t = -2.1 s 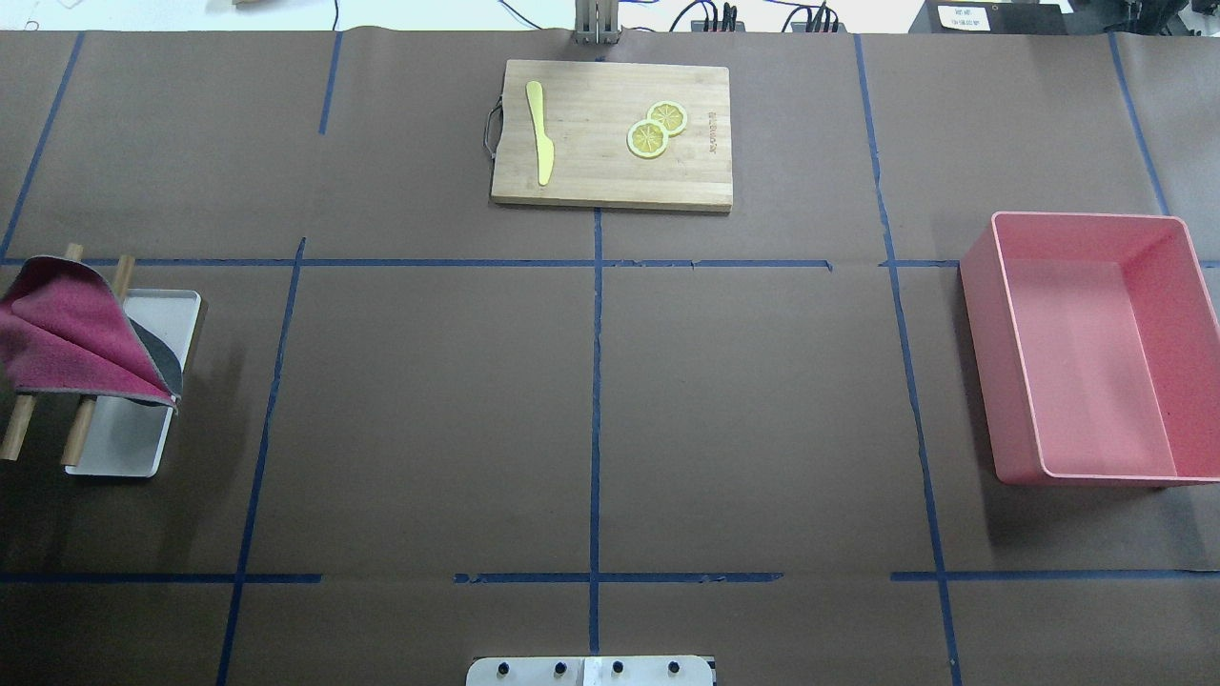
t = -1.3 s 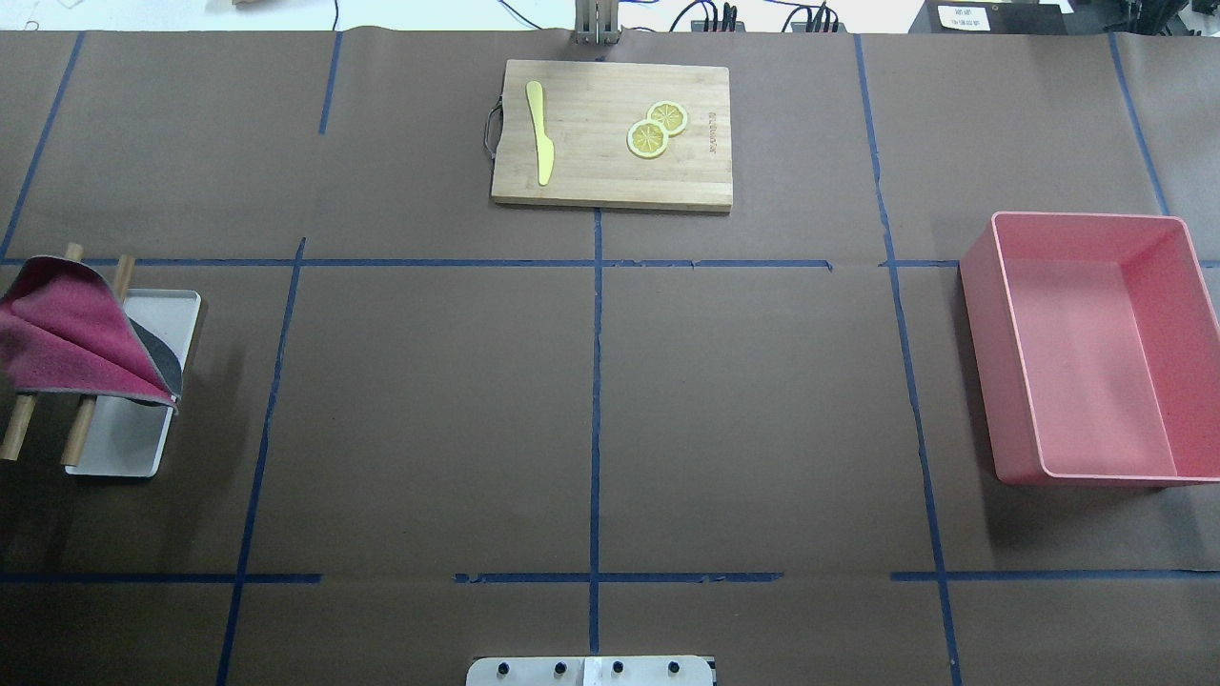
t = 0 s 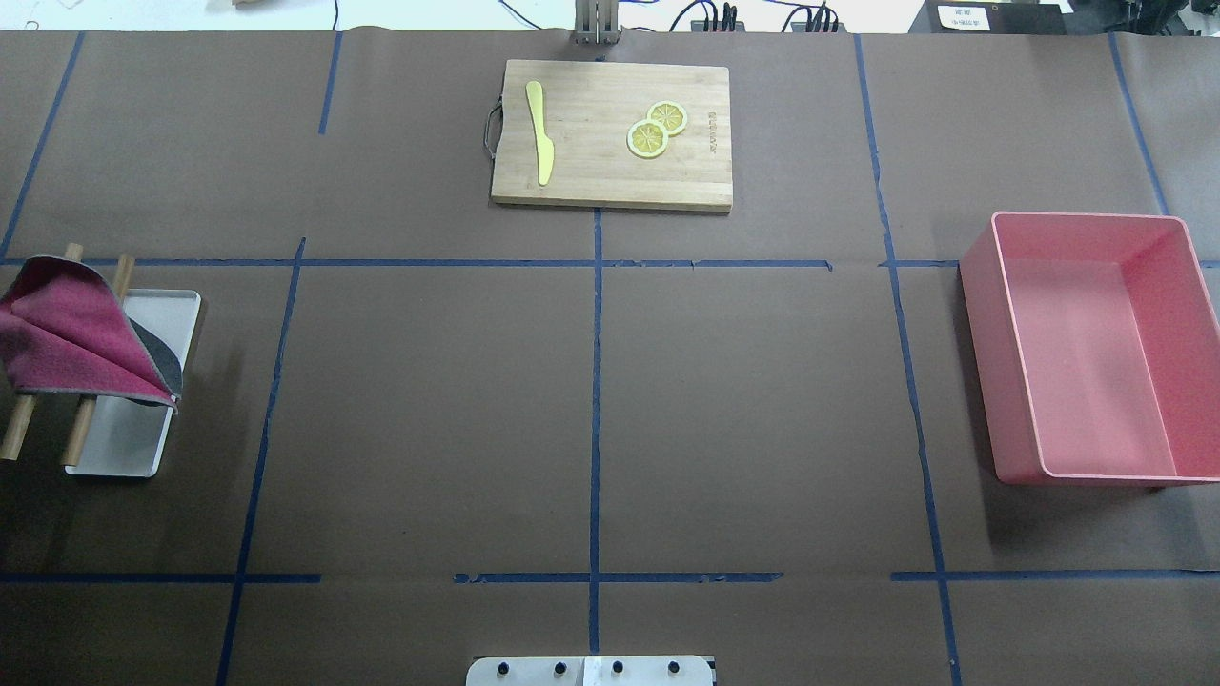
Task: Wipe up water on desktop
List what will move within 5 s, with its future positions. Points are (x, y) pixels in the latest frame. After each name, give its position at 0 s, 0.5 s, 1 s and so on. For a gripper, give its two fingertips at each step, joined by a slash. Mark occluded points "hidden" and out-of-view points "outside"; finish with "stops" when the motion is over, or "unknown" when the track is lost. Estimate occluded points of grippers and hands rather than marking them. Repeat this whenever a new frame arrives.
pink and grey cloth: (80, 337) (80, 337) (80, 337) (80, 337) (80, 337) (92, 335) (150, 330) (260, 327) (370, 324) (466, 314) (532, 288)
robot's left gripper: outside outside/(37, 232) (12, 255)/(84, 256) (37, 264)/(85, 265) (63, 266)/(64, 266) (65, 261)/(66, 262) (62, 246)/(63, 246) (183, 232)/(185, 232) (332, 249)/(333, 248) (440, 232)/(442, 231) (521, 204)/(522, 203)
robot's right gripper: outside outside outside outside outside outside outside outside (1156, 250)/(1207, 219) (946, 224)/(994, 186) (775, 265)/(823, 214)

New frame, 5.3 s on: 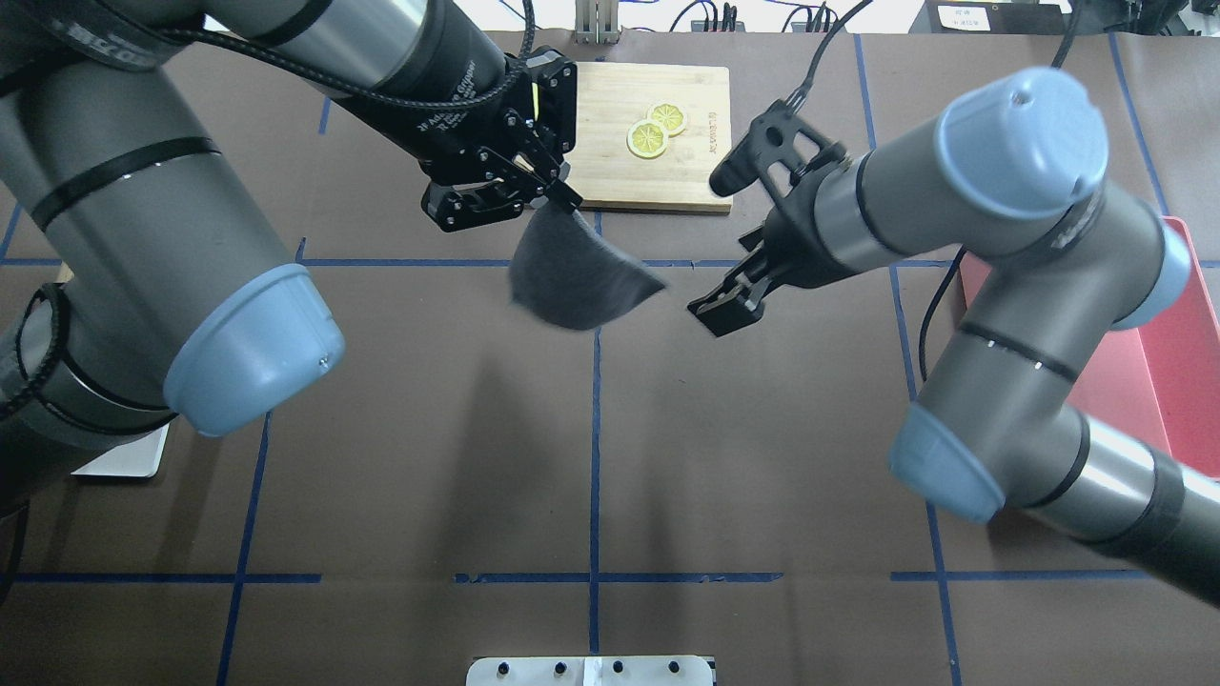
pink and grey cloth: (574, 272) (591, 290) (608, 307) (620, 318) (617, 311) (659, 314) (700, 318) (756, 316) (813, 327) (809, 390) (741, 403)
robot's left gripper: (567, 201)/(568, 200) (605, 219)/(606, 217) (628, 242)/(629, 240) (631, 243)/(632, 242) (627, 245)/(628, 243) (563, 267)/(612, 214) (408, 269)/(490, 205) (225, 267)/(314, 253) outside/(59, 260) outside outside
robot's right gripper: (696, 311)/(742, 249) (627, 363)/(672, 294) (622, 365)/(667, 297) (625, 358)/(656, 309) (639, 334)/(640, 333) (641, 332)/(642, 331) (669, 327)/(670, 326) (755, 307)/(757, 305) (818, 304)/(819, 303) (822, 363)/(824, 363) (769, 417)/(771, 417)

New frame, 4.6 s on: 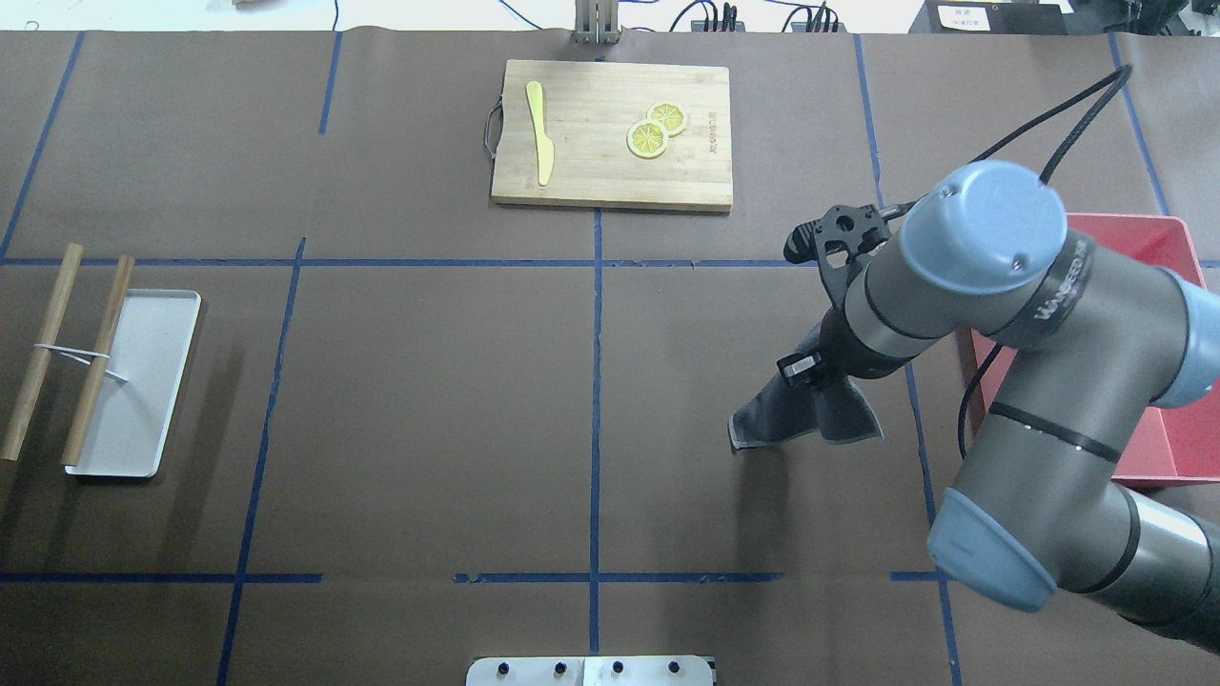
pink and grey cloth: (806, 406) (722, 402) (654, 410) (597, 427) (757, 408) (849, 386) (738, 394) (638, 389) (711, 342) (821, 273) (949, 257)
robot's right gripper: (814, 382)/(815, 381) (741, 420)/(742, 420) (595, 433)/(597, 432) (589, 438)/(591, 437) (746, 414)/(748, 414) (843, 387)/(845, 386) (686, 388)/(687, 387) (609, 390)/(611, 390) (682, 343)/(684, 343) (819, 272)/(821, 271) (935, 239)/(937, 238)

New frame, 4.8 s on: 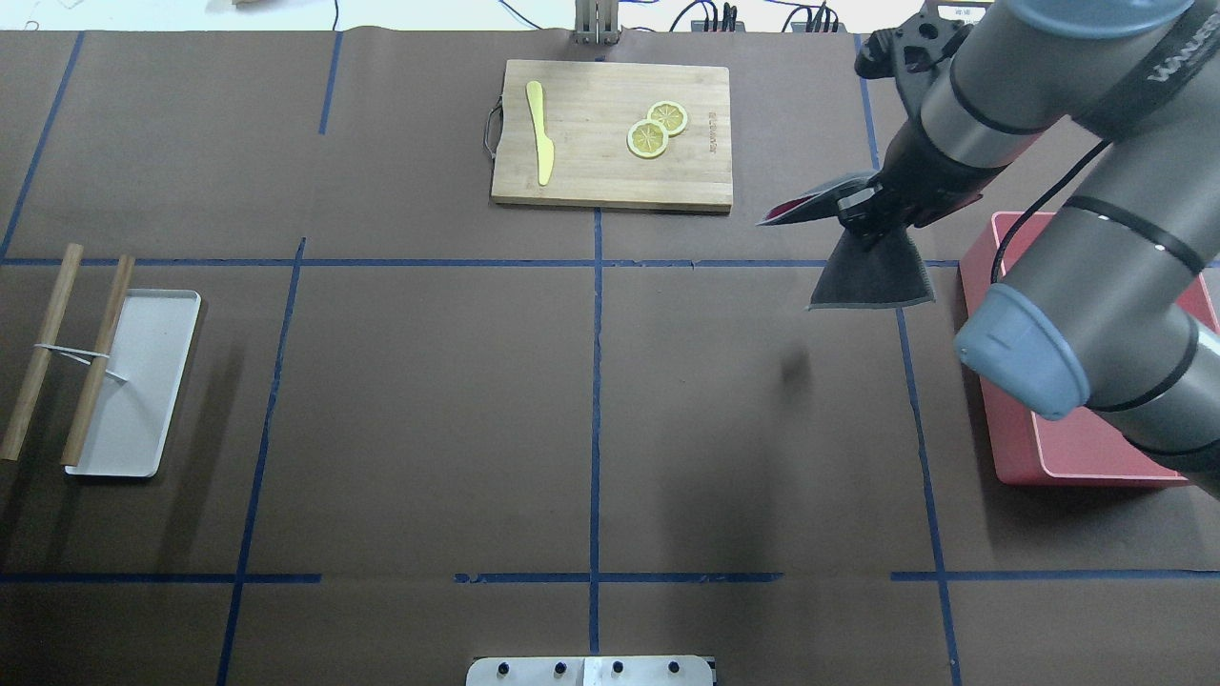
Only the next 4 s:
pink and grey cloth: (864, 248) (1039, 266) (1153, 305) (1119, 348) (1069, 375) stops
robot's right gripper: (862, 246)/(864, 246) (1039, 259)/(1042, 258) (1207, 300)/(1209, 299) (1210, 319)/outside outside outside outside stops

